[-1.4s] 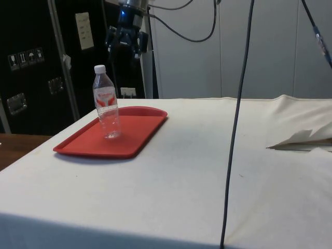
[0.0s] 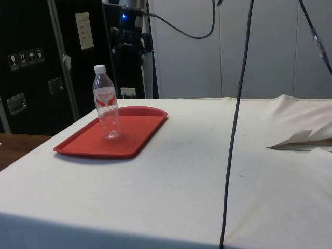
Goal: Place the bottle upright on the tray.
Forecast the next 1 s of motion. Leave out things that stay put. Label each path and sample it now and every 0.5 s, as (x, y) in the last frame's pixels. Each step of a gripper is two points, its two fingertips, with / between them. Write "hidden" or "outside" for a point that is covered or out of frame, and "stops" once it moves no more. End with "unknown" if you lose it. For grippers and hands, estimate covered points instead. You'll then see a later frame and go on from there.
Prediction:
black two-finger robot gripper: (117, 64)/(139, 65) (116, 59)/(138, 60) (113, 49)/(134, 51)

